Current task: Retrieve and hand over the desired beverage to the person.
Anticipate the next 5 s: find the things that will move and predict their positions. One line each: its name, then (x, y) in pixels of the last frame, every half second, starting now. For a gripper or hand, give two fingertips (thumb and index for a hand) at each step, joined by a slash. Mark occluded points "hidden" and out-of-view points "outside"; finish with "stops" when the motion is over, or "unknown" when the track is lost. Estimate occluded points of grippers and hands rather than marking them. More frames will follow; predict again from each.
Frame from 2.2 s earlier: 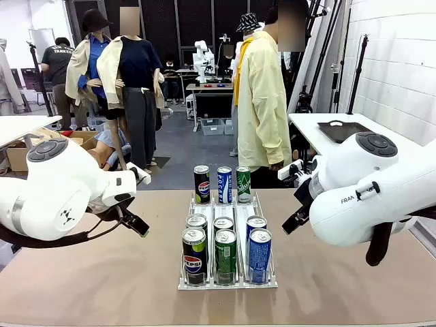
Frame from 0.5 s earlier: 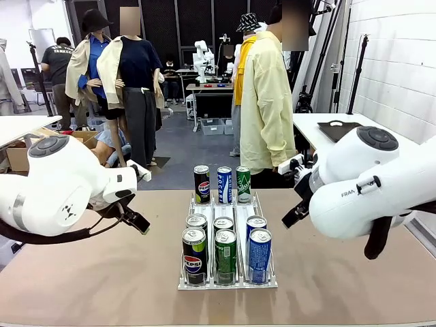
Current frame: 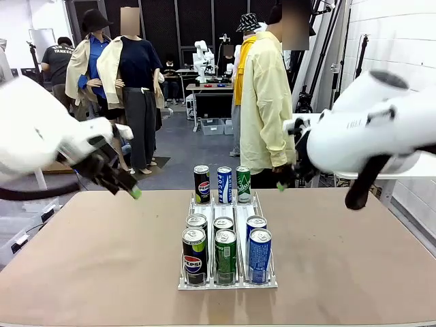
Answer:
black serving tray: (348, 134) (348, 134) (349, 133) (343, 126) (315, 123) (275, 126) (235, 133) (222, 139) (220, 142) (220, 145) (224, 149)
hand on the left: (287, 168)/(281, 172) (328, 137)/(326, 142) (356, 138)/(353, 143) (346, 131)/(342, 136) (302, 124)/(298, 132) (245, 123)/(240, 134) (201, 127)/(197, 136) (188, 132)/(182, 141) (185, 136)/(179, 144) (186, 139)/(180, 147) (190, 143)/(184, 151)
hand on the right: outside (303, 110)/(305, 114) outside (333, 108)/(337, 111) (320, 111)/(324, 115) (298, 116)/(302, 121) (271, 124)/(274, 132) (261, 129)/(264, 138) (259, 131)/(261, 141) (260, 135)/(262, 144) (264, 143)/(266, 149)
robot's left gripper: (138, 198)/(118, 193) (105, 167)/(94, 175) (67, 154)/(64, 169) (63, 149)/(61, 165) (65, 150)/(62, 165) (65, 150)/(62, 165) (65, 150)/(62, 165) (65, 150)/(62, 165) (67, 152)/(65, 167) stops
robot's right gripper: (305, 180)/(280, 188) (329, 159)/(307, 152) (367, 144)/(358, 124) (387, 163)/(383, 142) (388, 165)/(385, 144) stops

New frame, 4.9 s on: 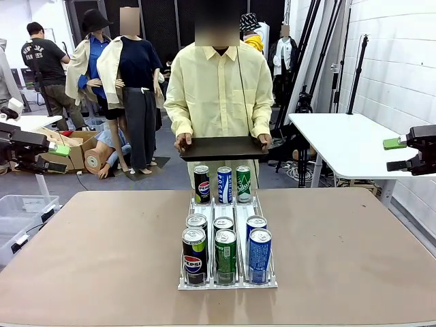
black serving tray: (223, 148) (227, 150) (229, 152) (229, 153) (225, 156) (219, 159) stops
green soda can: (243, 184) (243, 184) (243, 184) (243, 184) (243, 184) (243, 184) (245, 177) (246, 163) (248, 148) (250, 136) (250, 135)
hand on the left: (189, 143)/(183, 151) (193, 148)/(186, 157) (200, 161)/(187, 172) (226, 166)/(235, 167) (193, 154)/(179, 164) (181, 160)/(177, 164) (178, 160)/(174, 164) stops
hand on the right: (264, 142)/(266, 149) (266, 145)/(269, 151) (268, 147)/(270, 153) (268, 148)/(270, 154) (260, 156)/(265, 164) (238, 172)/(254, 184) (236, 171)/(253, 179) (238, 157)/(255, 164) (239, 143)/(258, 149) (240, 132)/(260, 137) (240, 131)/(260, 136)

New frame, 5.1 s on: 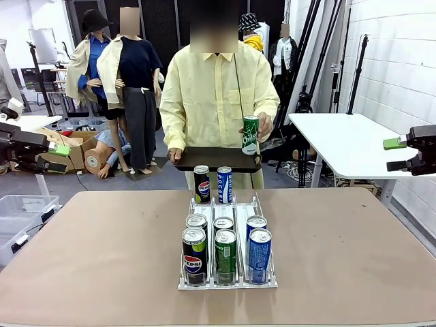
green soda can: (250, 135) (249, 144) (248, 163) (244, 178) (243, 184) stops
hand on the right: (240, 131)/(260, 136) (240, 139)/(259, 144) (238, 159)/(257, 166) (237, 171)/(253, 179) (241, 170)/(252, 177) (248, 160)/(253, 166) (252, 153)/(253, 159) (254, 152)/(255, 159) (259, 153)/(260, 159) (262, 153)/(264, 160) (263, 153)/(264, 160)
robot's left gripper: (69, 154)/(66, 168) (69, 154)/(66, 168) (69, 154)/(66, 168) (69, 154)/(66, 168) (69, 154)/(66, 168) (69, 154)/(66, 168) (69, 154)/(66, 168) (69, 154)/(67, 168) (102, 153)/(95, 165) (146, 168)/(132, 174) (193, 189)/(171, 185)

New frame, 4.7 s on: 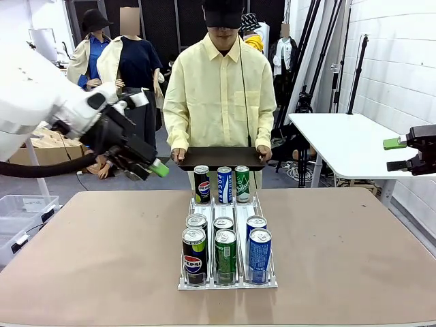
robot's left gripper: (165, 174)/(148, 176) (207, 197)/(183, 190) (227, 218)/(199, 205) (241, 232)/(209, 220) (242, 236)/(210, 224) (242, 236)/(209, 224) (242, 236)/(209, 224) (242, 236)/(210, 224) (245, 241)/(213, 230) (244, 243)/(211, 233) (246, 241)/(214, 230)

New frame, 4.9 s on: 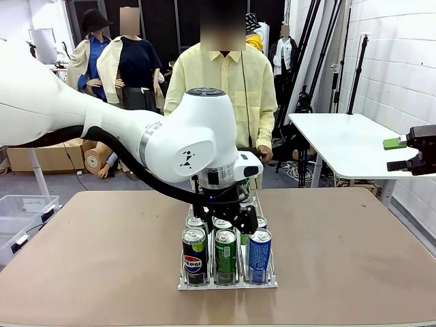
green soda can: (225, 257) (225, 257) (225, 257) (225, 257) (226, 257) (226, 257) (227, 255) (227, 234) (222, 213) (198, 196) (158, 189)
green soda can: (223, 243) (223, 243) (223, 243) (223, 243) (223, 243) (223, 243) (223, 243) (224, 246) (224, 253) (225, 258) (225, 258)
robot's left gripper: (245, 242)/(213, 231) (245, 243)/(214, 232) (246, 247)/(215, 236) (245, 250)/(216, 239) (239, 249)/(219, 241) (238, 249)/(219, 241) (239, 247)/(220, 240) (242, 225)/(222, 217) (237, 203)/(216, 196) (219, 181)/(198, 177) (167, 178)/(147, 173)

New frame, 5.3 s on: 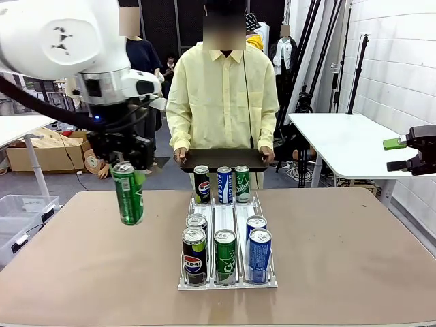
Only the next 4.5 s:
black serving tray: (224, 160) (224, 160) (225, 160) (226, 154) (226, 144) (222, 159) (222, 175) (223, 183) stops
green soda can: (128, 193) (124, 196) (126, 198) (126, 198) (126, 198) (126, 198) (126, 198) (126, 198) (146, 179) (167, 161)
hand on the left: (183, 159)/(180, 163) (183, 159)/(180, 163) (183, 157)/(181, 163) (183, 152)/(181, 158) (178, 142)/(175, 148) (166, 156)/(162, 164) (161, 173)/(157, 179) (157, 181)/(153, 187) (155, 180)/(152, 187) (152, 178)/(151, 187)
hand on the right: (266, 154)/(267, 161) (266, 154)/(267, 161) (267, 154)/(268, 160) (269, 149)/(270, 155) (272, 137)/(275, 145) (277, 149)/(281, 157) (283, 163)/(287, 171) (285, 170)/(287, 178) stops
robot's left gripper: (142, 182)/(122, 176) (136, 186)/(116, 180) (137, 186)/(117, 180) (137, 186)/(117, 180) (137, 186)/(117, 180) (137, 186)/(117, 180) (137, 186)/(117, 180) (138, 186)/(118, 180) (157, 160)/(137, 156) (177, 150)/(159, 146)

